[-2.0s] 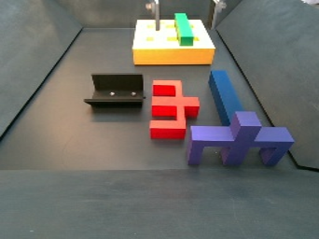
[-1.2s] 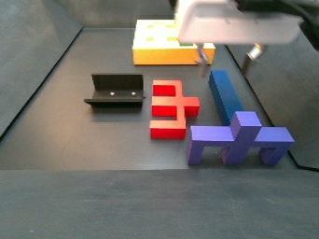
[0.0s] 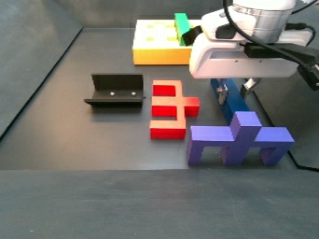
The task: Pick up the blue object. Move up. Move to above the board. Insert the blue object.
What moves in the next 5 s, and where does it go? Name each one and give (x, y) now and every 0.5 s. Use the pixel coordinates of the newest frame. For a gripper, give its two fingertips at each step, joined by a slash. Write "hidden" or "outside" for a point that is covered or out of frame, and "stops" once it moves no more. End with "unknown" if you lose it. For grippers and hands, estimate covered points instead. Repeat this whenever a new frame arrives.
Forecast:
blue rectangular bar: (233, 102) (233, 102) (235, 101) (236, 99) (248, 80) (268, 43) hidden hidden hidden hidden hidden
gripper: (219, 101)/(241, 100) (222, 101)/(238, 100) (223, 101)/(239, 101) (224, 100)/(240, 100) (230, 83)/(247, 82) (250, 18)/(273, 18) outside outside outside outside outside

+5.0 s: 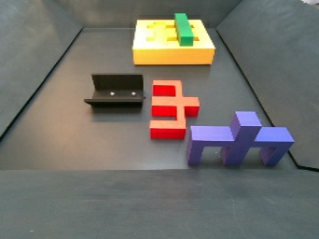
blue rectangular bar: hidden hidden (170, 1) (171, 2) (172, 3) (173, 4) (173, 10) (169, 15) (163, 18) (161, 20) (162, 25)
gripper: outside outside outside outside outside outside (166, 6)/(178, 4) (162, 12)/(174, 10) (156, 13)/(168, 13) (152, 13)/(164, 14) (156, 25)/(168, 25)

